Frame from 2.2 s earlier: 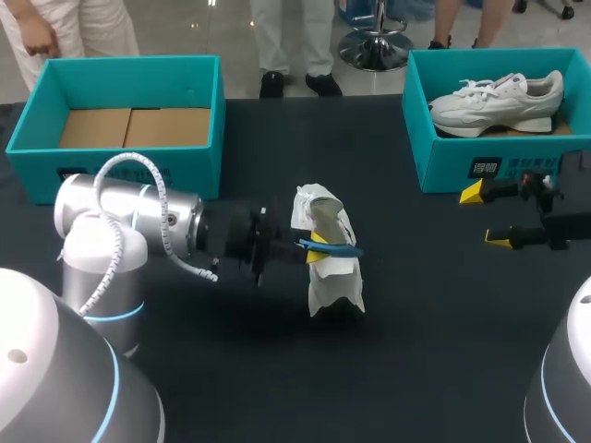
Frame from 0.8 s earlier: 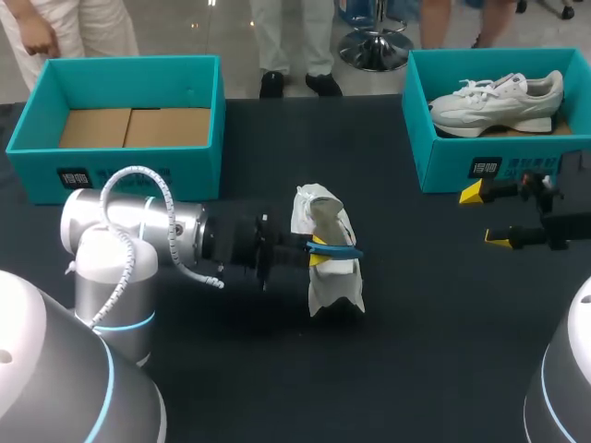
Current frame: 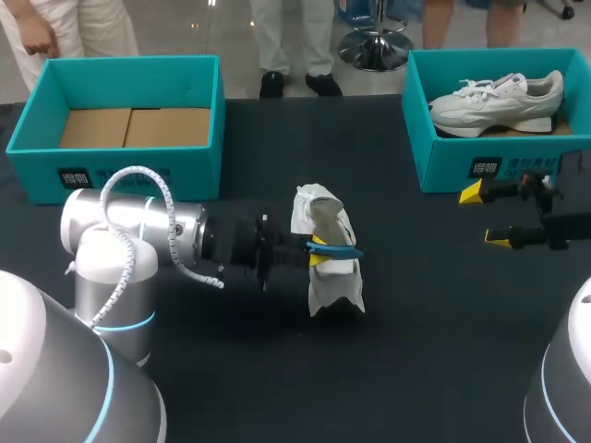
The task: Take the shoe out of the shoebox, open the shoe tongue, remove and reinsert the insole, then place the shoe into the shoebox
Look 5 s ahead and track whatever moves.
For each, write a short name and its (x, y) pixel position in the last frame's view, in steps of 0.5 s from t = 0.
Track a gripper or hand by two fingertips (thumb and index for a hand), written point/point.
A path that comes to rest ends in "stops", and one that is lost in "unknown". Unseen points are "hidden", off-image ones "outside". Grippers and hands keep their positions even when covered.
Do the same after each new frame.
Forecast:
bystander's hand: (58, 52)/(50, 55) (58, 52)/(50, 55) (58, 52)/(50, 55) (58, 52)/(50, 55) (58, 52)/(50, 55) (57, 52)/(49, 55) (56, 52)/(48, 55) (56, 52)/(48, 55) (86, 30)/(77, 36) outside outside

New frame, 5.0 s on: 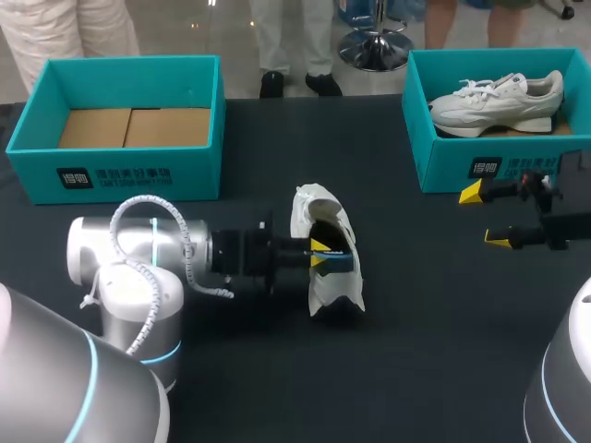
robot's left gripper: (328, 253)/(328, 256) (335, 245)/(335, 261) (323, 258)/(323, 260) (330, 252)/(330, 254) (331, 246)/(331, 262) (327, 256)/(327, 259) (338, 248)/(337, 255) (334, 239)/(333, 263) (325, 254)/(324, 267) (323, 259)/(323, 261) (329, 257)/(328, 258)

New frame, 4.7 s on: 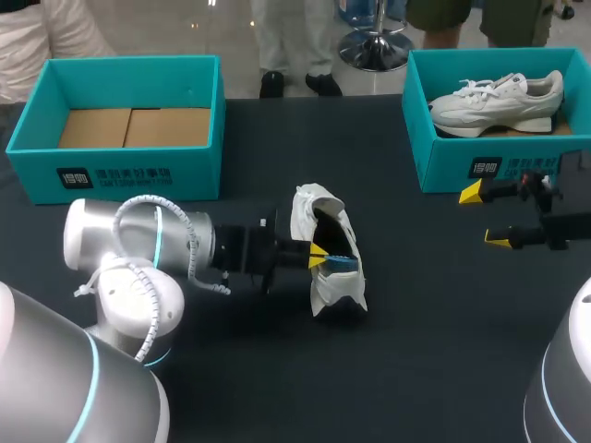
robot's left gripper: (325, 257)/(325, 258) (331, 251)/(330, 261) (326, 260)/(326, 264) (331, 263)/(331, 264) (330, 255)/(329, 258) (324, 252)/(324, 252) (320, 248)/(319, 249) (319, 247)/(319, 247) (321, 243)/(320, 243) (335, 255)/(334, 255) (334, 271)/(334, 271)

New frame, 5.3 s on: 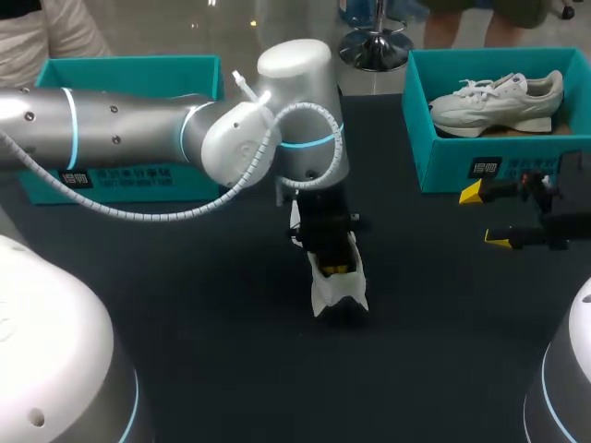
robot's left gripper: (337, 277)/(337, 277) (339, 275)/(339, 275) (341, 287)/(340, 287) (342, 270)/(341, 270) (339, 279)/(339, 279) (342, 256)/(342, 256) (331, 237)/(330, 237) (336, 237)/(323, 240) (353, 234)/(308, 243) (351, 224)/(305, 234) (353, 207)/(306, 218)

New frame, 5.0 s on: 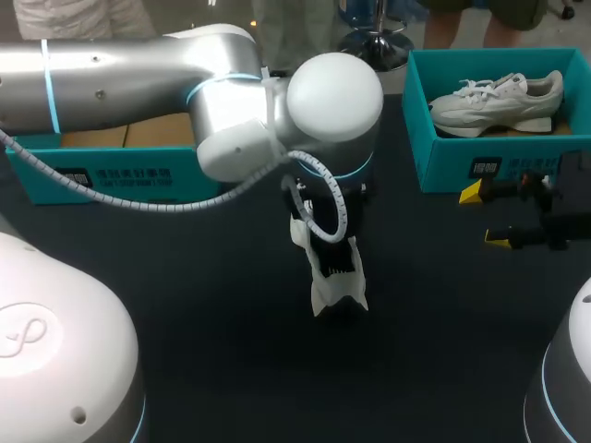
robot's left gripper: (353, 207)/(306, 218) (336, 176)/(301, 185) (312, 169)/(311, 169) (314, 181)/(313, 182) (318, 210)/(317, 210) (324, 204)/(323, 204) (336, 210)/(335, 210) (326, 216)/(326, 216) (324, 219)/(324, 219) (324, 226)/(324, 226) (324, 217)/(323, 217)

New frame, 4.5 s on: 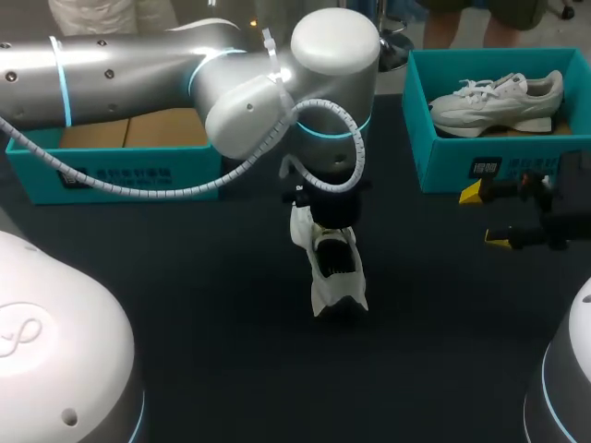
robot's left gripper: (324, 226)/(324, 226) (324, 217)/(323, 217) (322, 216)/(322, 217) (318, 221)/(317, 221) (319, 218)/(319, 218) (325, 224)/(325, 224) (327, 237)/(332, 263) (329, 259)/(335, 286) (338, 274)/(346, 304) (344, 279)/(350, 306) (339, 286)/(346, 313)

